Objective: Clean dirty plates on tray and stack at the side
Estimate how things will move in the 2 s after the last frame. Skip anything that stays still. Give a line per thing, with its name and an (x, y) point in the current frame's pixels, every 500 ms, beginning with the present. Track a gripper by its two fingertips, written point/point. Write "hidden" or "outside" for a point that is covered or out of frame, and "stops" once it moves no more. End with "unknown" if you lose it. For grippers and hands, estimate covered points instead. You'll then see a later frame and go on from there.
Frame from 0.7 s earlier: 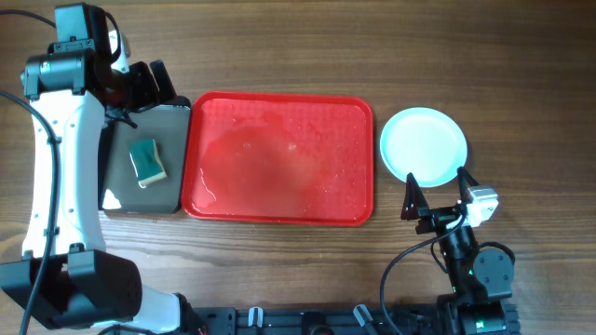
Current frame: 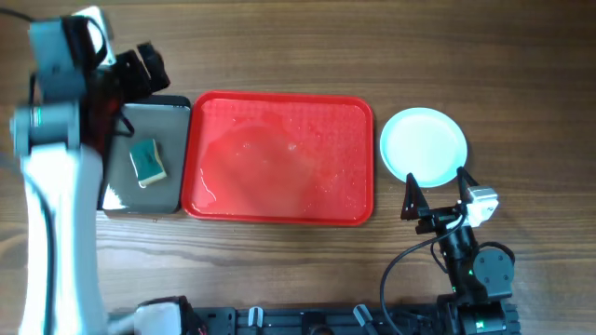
robot's left gripper: (106, 74)/(158, 57) (133, 147)/(185, 144) (155, 175)/(202, 175) stops

